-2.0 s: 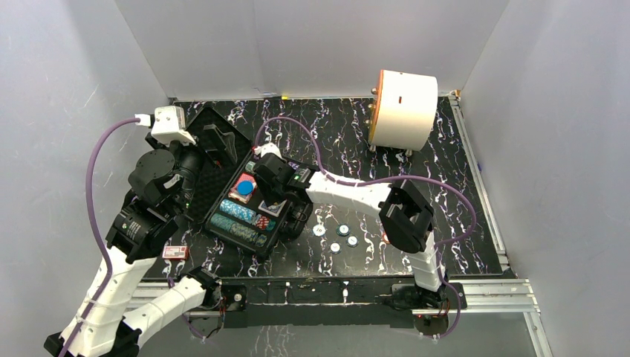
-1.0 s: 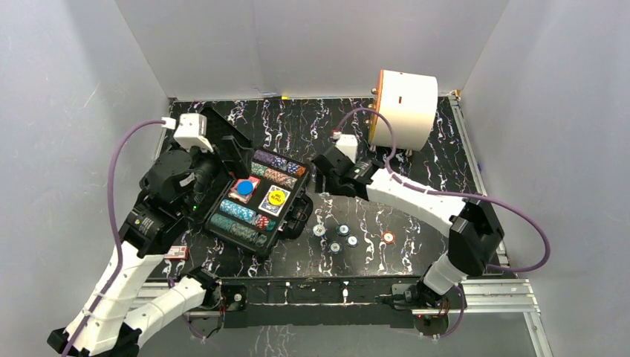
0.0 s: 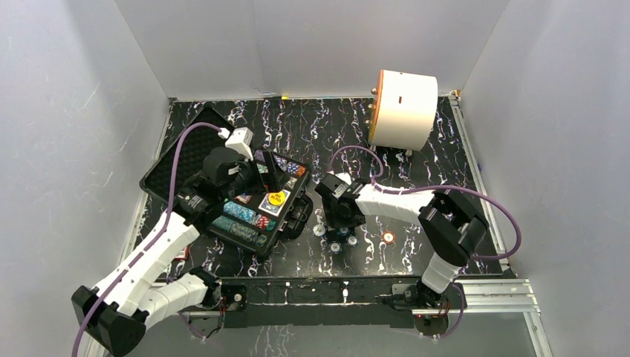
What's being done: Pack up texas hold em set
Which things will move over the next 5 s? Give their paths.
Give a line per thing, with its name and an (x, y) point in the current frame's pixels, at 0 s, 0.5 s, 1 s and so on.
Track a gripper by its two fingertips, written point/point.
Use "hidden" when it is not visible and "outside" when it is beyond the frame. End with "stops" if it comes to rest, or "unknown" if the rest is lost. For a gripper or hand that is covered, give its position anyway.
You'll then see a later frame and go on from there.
green poker chip: (344, 230) (344, 230) (344, 230) hidden (316, 187) (314, 185) (312, 184) hidden hidden hidden hidden
robot's left gripper: (263, 176)/(289, 176) (263, 176)/(289, 173) (272, 180)/(296, 176) (282, 185)/(301, 182) (297, 193)/(313, 194) (304, 186)/(312, 187) (305, 182)/(305, 182) (288, 198)/(289, 198) (276, 226)/(276, 226) (269, 221)/(270, 221) (267, 222)/(267, 222)
robot's right gripper: (334, 229)/(353, 225) (337, 231)/(349, 226) (338, 227)/(350, 225) (330, 201)/(343, 203) (311, 182)/(321, 188) (304, 178)/(312, 186) (303, 177)/(311, 186) (321, 164)/(340, 177) (331, 178)/(351, 191) stops

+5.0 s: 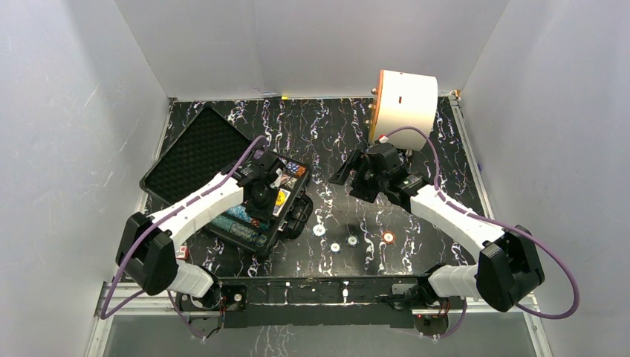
light blue and white poker chip: (319, 230) (319, 230) (319, 230) (319, 230) (319, 230) (319, 230) (319, 230) (319, 229) (319, 228) (326, 222) (333, 216)
robot's left gripper: (267, 222)/(267, 222) (265, 221)/(269, 223) (269, 202)/(278, 205) (239, 160)/(270, 163) (231, 160)/(263, 162) (234, 161)/(266, 163) (236, 162)/(268, 164) (236, 162)/(268, 164) (237, 165)/(268, 167) (268, 198)/(292, 201) (300, 214)/(317, 215)
robot's right gripper: (331, 179)/(350, 192) (331, 180)/(350, 192) (328, 188)/(350, 196) (312, 224)/(336, 221) (310, 233)/(330, 227) (313, 233)/(328, 226) (314, 230)/(327, 225) (312, 229)/(326, 223) (314, 224)/(326, 221) (329, 211)/(341, 211) (325, 209)/(337, 212)

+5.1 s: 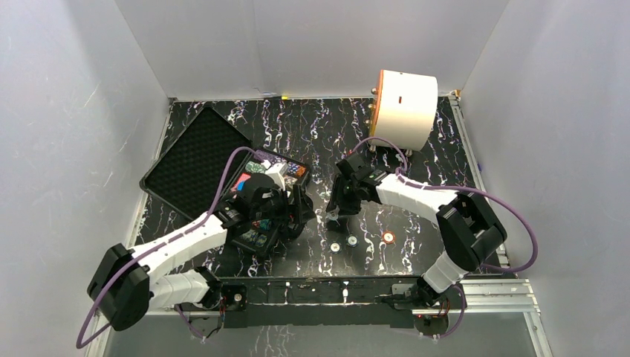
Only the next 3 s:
robot's left gripper: (297, 213)/(315, 214) (312, 212)/(323, 210) (320, 210)/(323, 209) (318, 208)/(318, 208) (272, 204)/(272, 204) (250, 213)/(250, 213) (257, 217)/(257, 217)
robot's right gripper: (327, 209)/(339, 213) (318, 206)/(329, 211) (317, 204)/(327, 209) (317, 201)/(336, 209) (324, 195)/(343, 203) stops

